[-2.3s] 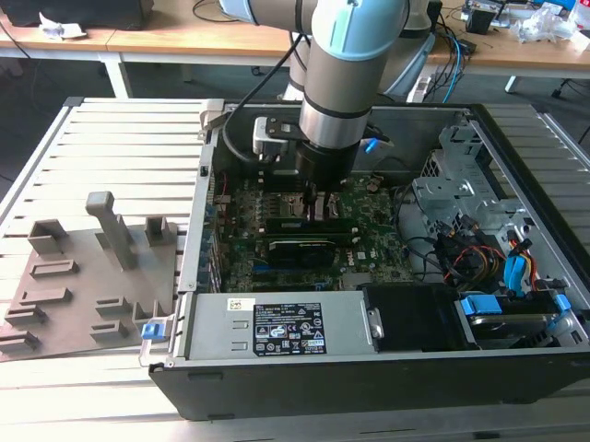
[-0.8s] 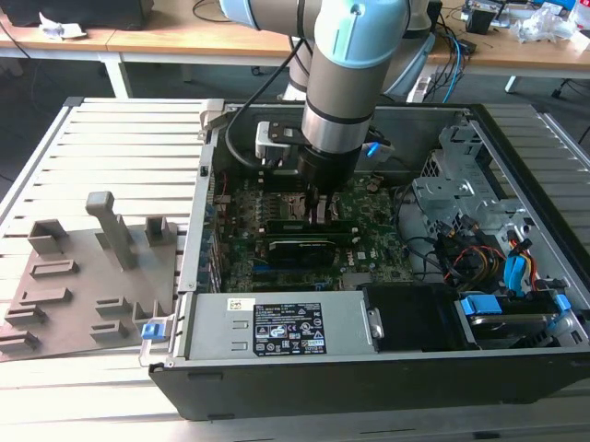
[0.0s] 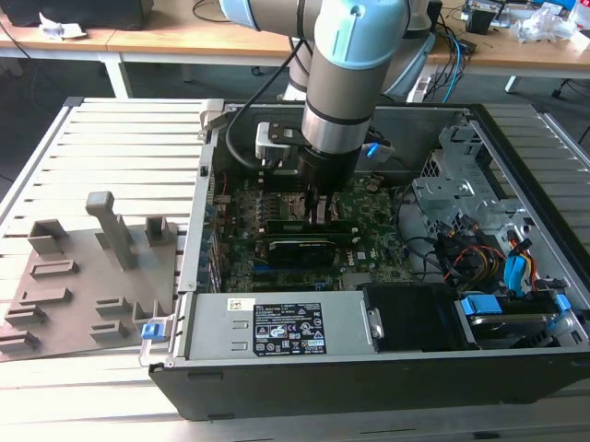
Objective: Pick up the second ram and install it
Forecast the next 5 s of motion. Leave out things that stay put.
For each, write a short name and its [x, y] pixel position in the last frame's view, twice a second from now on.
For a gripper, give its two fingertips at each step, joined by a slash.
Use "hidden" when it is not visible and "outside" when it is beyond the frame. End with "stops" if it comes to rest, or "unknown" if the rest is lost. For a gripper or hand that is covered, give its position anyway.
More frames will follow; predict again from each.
gripper: [308, 233]/[308, 236] [307, 235]/[307, 237] [307, 233]/[307, 239] [309, 217]/[309, 222] [309, 213]/[309, 213] [309, 212]/[309, 213] [323, 214]/[323, 214] [339, 220]/[340, 220] [341, 225]/[341, 225] [341, 226]/[341, 227] [314, 225]/[314, 226]

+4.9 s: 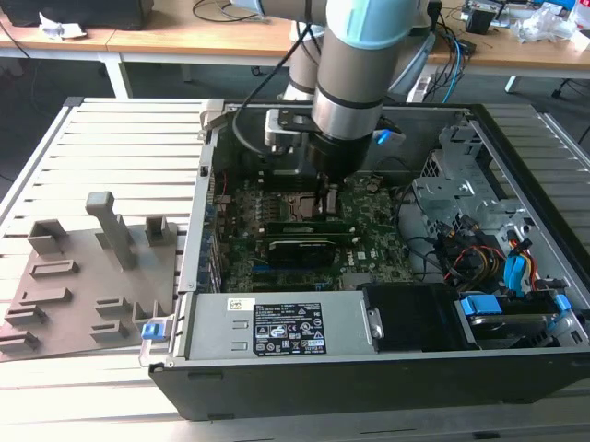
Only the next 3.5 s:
gripper: [321, 225]/[321, 225] [296, 226]/[296, 226] [282, 229]/[282, 229] [282, 231]/[281, 231] [293, 228]/[293, 228] [308, 226]/[308, 226] [310, 210]/[310, 210] [310, 207]/[310, 207]

